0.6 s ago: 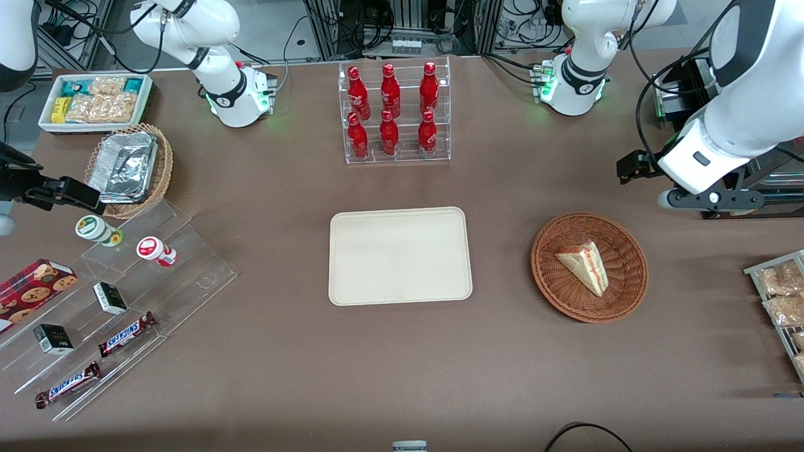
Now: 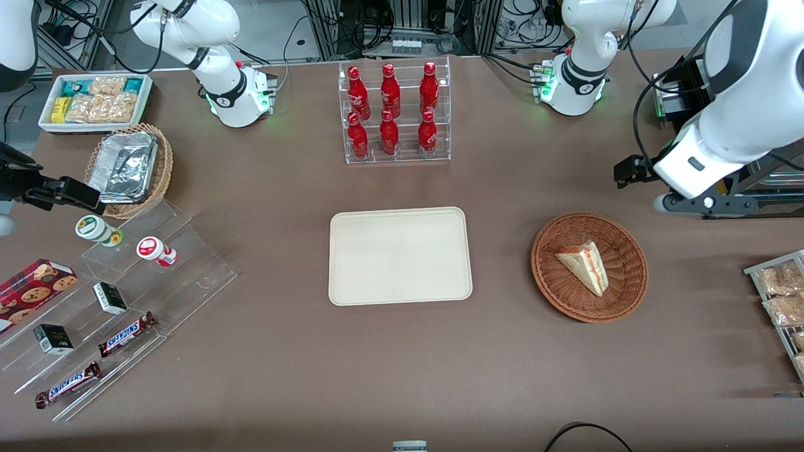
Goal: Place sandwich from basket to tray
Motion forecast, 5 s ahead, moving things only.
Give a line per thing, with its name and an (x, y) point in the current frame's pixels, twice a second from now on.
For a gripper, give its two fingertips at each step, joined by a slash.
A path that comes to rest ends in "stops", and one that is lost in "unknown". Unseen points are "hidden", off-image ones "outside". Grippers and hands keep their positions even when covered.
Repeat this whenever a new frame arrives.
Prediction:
triangular sandwich: (584, 267) (584, 267) (584, 267) (584, 267) (584, 267) (584, 267) (584, 267) (585, 267) (578, 264) (543, 258) (493, 258)
gripper: (621, 185)/(670, 186) (601, 210)/(645, 211) (587, 229)/(627, 231) (587, 237)/(623, 230) (580, 250)/(609, 233) (577, 260)/(603, 241) (571, 265)/(596, 246) (576, 263)/(589, 253) (581, 253)/(585, 250) (550, 244)/(555, 242) (485, 238)/(491, 238)

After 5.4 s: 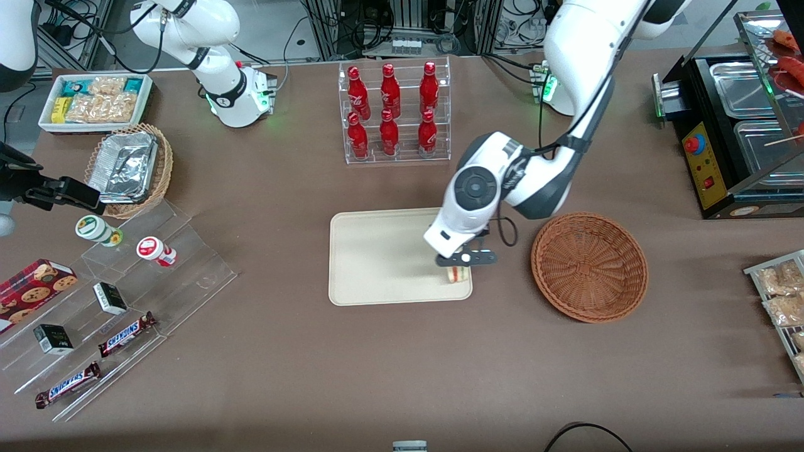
triangular sandwich: (457, 257) (422, 261) (410, 261) (404, 257) (402, 254) stops
gripper: (455, 239)/(460, 239) (417, 244)/(422, 244) (407, 246)/(412, 245) (402, 241)/(408, 241) (399, 237)/(404, 237) (389, 238)/(407, 236) (380, 237)/(414, 233) (386, 231)/(424, 229) (451, 242)/(491, 242) (535, 238)/(578, 244) (589, 213)/(635, 219)

